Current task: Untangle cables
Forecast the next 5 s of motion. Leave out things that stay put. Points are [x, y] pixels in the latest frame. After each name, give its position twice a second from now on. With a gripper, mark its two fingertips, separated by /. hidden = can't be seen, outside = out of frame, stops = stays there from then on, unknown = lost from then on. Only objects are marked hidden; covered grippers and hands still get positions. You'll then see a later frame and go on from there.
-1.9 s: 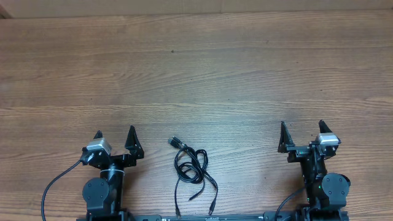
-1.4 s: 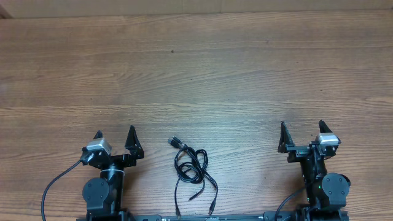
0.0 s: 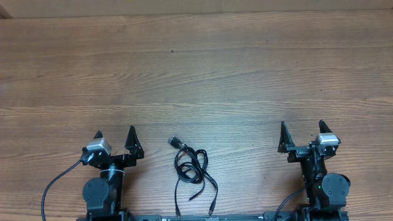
robot's left gripper: [103, 132]/[132, 127] [102, 132]/[132, 127] [103, 132]/[133, 127] [104, 136]/[135, 132] [107, 134]/[138, 131] [110, 130]/[140, 126] [114, 127]/[143, 124] [121, 124]/[149, 123] [123, 125]/[151, 124] [123, 127]/[151, 125] [129, 126]/[157, 126]

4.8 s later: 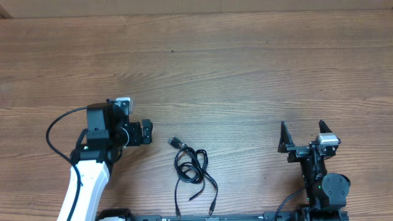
robot's left gripper: [124, 126]/[152, 125] [136, 124]/[163, 128] [146, 121]/[172, 128] [147, 119]/[173, 127] [150, 123]/[175, 132] [157, 127]/[178, 140] [156, 128]/[178, 143] [165, 138]/[184, 156] [164, 145]/[185, 162] [165, 147]/[184, 160] [169, 149]/[181, 156]

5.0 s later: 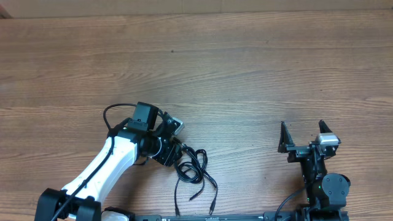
tangled black cables: [192, 170] [192, 170] [192, 170] [192, 170] [192, 170] [191, 170] [189, 168] [189, 153] [191, 137] [196, 137] [202, 136]
robot's left gripper: [169, 149]/[181, 156] [171, 151]/[182, 158] [173, 151]/[181, 156] [172, 151]/[181, 156] [171, 149]/[181, 155] [171, 149]/[180, 155] [174, 151]/[177, 152] [175, 151]/[176, 151] [181, 110]/[181, 110] [179, 115]/[179, 115] [186, 123]/[186, 123]
robot's right gripper: [284, 124]/[318, 122] [284, 124]/[318, 122] [284, 124]/[318, 122] [284, 124]/[318, 122] [284, 124]/[318, 122] [284, 124]/[318, 122] [284, 124]/[318, 122] [284, 124]/[318, 122] [284, 124]/[318, 122] [284, 124]/[318, 122] [277, 125]/[310, 116]

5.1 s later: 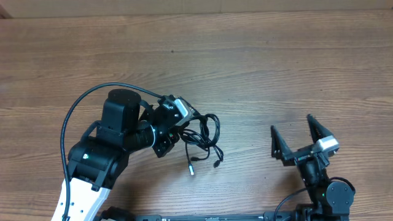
tangled black cables: [203, 136] [214, 136] [223, 135] [213, 137] [211, 140] [222, 143] [237, 142] [241, 135] [240, 130] [241, 129] [244, 128]
robot's left gripper: [188, 124]/[188, 124] [199, 129]/[199, 129] [204, 125]/[204, 125] [185, 123]/[185, 123] [185, 120]/[185, 120] [202, 125]/[202, 126] [218, 129]/[218, 129] [222, 118]/[222, 118] [234, 124]/[234, 124] stops
robot's right gripper: [273, 128]/[304, 116] [265, 133]/[290, 117] [255, 126]/[273, 108] [251, 137]/[265, 113] [250, 154]/[256, 123] [249, 159]/[251, 131] [249, 153]/[250, 137] [249, 152]/[250, 137] [249, 149]/[250, 137] [246, 140]/[247, 132] [246, 141]/[247, 132]

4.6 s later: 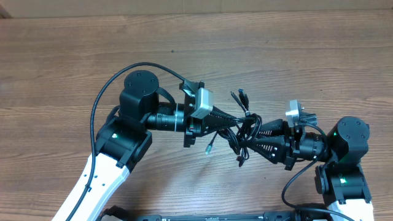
robot's left gripper: [235, 123]/[235, 123] [236, 123]/[236, 123] [238, 127]/[238, 128] [237, 128]/[237, 128] [238, 127]/[238, 127] [240, 119]/[240, 119] [241, 113]/[241, 113] [231, 105]/[231, 105] [235, 113]/[235, 113] [244, 123]/[244, 124] [246, 117]/[246, 117]
robot's right gripper: [246, 141]/[247, 132] [246, 141]/[247, 132] [246, 135]/[248, 127] [246, 140]/[247, 128] [247, 135]/[247, 134] [246, 134]/[246, 134] [244, 131]/[244, 130] [243, 141]/[246, 120] [244, 141]/[245, 121] [245, 138]/[245, 127] [245, 133]/[245, 132]

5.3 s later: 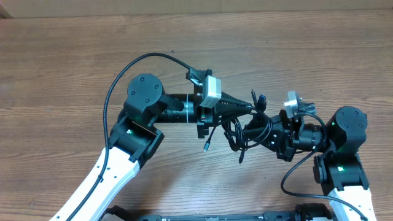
tangled black cables: [246, 127] [244, 124] [244, 117] [244, 111] [244, 106] [245, 106] [245, 106] [245, 105] [244, 106] [242, 108] [241, 108]
robot's left gripper: [249, 109]/[249, 109] [239, 92]/[239, 92] [218, 68]/[218, 68] [223, 94]/[223, 104] [227, 89]/[229, 127] [235, 94]/[249, 130] [235, 90]/[251, 124] [242, 97]/[249, 112] [246, 106]/[246, 106] [238, 96]/[238, 96] [236, 91]/[237, 91]
robot's right gripper: [245, 131]/[245, 130] [246, 128]/[246, 128] [245, 131]/[245, 131] [246, 122]/[246, 122] [247, 111]/[247, 111] [247, 110]/[247, 110] [247, 111]/[247, 111] [247, 111]/[247, 111] [246, 115]/[246, 115] stops

